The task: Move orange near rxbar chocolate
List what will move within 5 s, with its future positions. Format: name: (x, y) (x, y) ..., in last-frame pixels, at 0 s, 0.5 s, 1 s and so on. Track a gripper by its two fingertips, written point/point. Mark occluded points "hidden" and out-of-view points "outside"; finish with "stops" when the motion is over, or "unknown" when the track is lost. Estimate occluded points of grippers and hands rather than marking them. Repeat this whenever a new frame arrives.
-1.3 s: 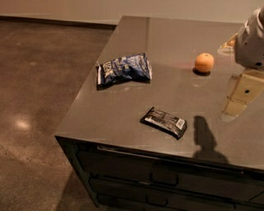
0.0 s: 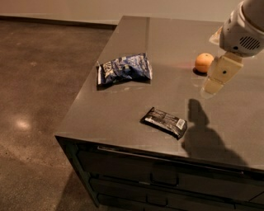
robot gripper: (205, 96)/(211, 40) (195, 85)/(210, 38) (191, 75)/(214, 38) (190, 70)/(214, 37) (189, 66)/(213, 38) (188, 65)/(213, 39) (192, 67)/(214, 43) (192, 70)/(212, 47) (193, 70)/(207, 53) (194, 69)/(202, 56) (194, 73)/(200, 59)

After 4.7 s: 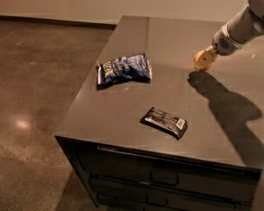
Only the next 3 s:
orange: (203, 61) (199, 70) (191, 85) (183, 92) (175, 99) (177, 102) (179, 102)
robot gripper: (195, 68)/(202, 56) (192, 79)/(198, 64) (185, 97)/(191, 77) (177, 105)/(183, 83) (170, 113)/(175, 89) (171, 117)/(177, 87) (173, 125)/(181, 76)

